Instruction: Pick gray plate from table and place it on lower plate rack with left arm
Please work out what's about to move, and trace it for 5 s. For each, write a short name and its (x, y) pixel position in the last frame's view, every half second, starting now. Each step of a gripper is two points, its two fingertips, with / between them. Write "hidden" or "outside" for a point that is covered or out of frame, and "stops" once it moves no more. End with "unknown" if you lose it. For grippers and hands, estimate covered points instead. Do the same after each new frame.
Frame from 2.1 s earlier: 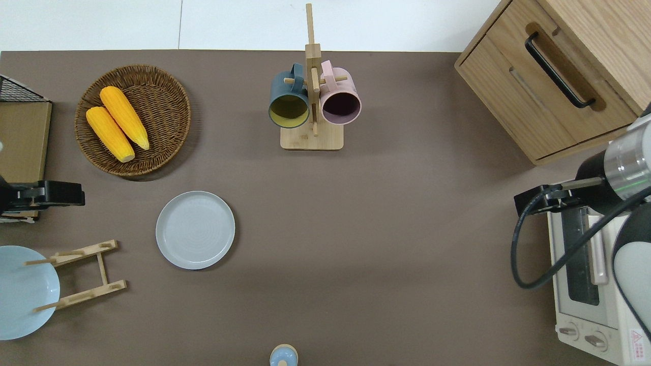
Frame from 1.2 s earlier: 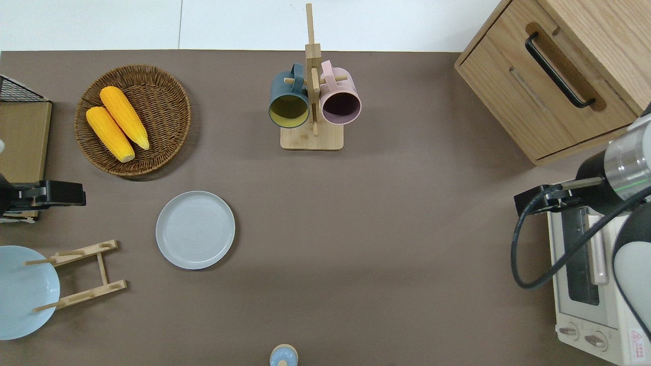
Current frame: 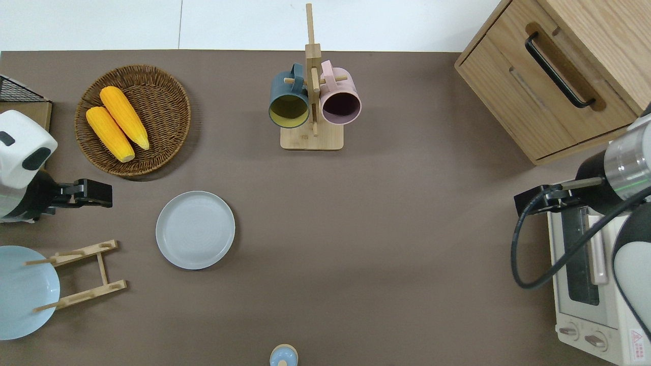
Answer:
gray plate: (195, 230) (195, 230) (195, 230) (195, 230) (195, 230) (195, 230) (196, 230) (195, 230) (190, 224) (172, 218) (127, 242)
robot's left gripper: (111, 203)/(58, 210) (141, 208)/(94, 215) (162, 223)/(119, 229) (172, 233)/(132, 239) (177, 238)/(139, 244) (180, 240)/(146, 246) (168, 242)/(162, 243) (164, 240)/(163, 241) (154, 233)/(152, 234) (133, 229)/(132, 230) (77, 247)/(75, 248)

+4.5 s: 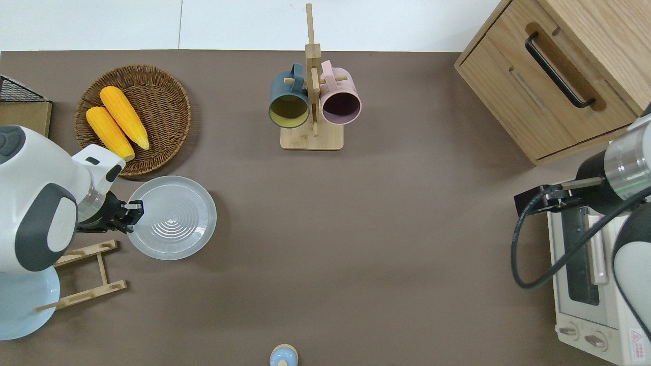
gray plate: (171, 218) (124, 244) (78, 271) (52, 285) (60, 281) (70, 275) stops
robot's left gripper: (131, 229)/(129, 230) (74, 249)/(72, 249) (26, 274)/(24, 275) outside (18, 281)/(16, 281) (28, 276)/(26, 276) (42, 267)/(35, 267) (89, 251)/(45, 256) (118, 224)/(66, 236) (124, 209)/(71, 224) (104, 185)/(44, 199)

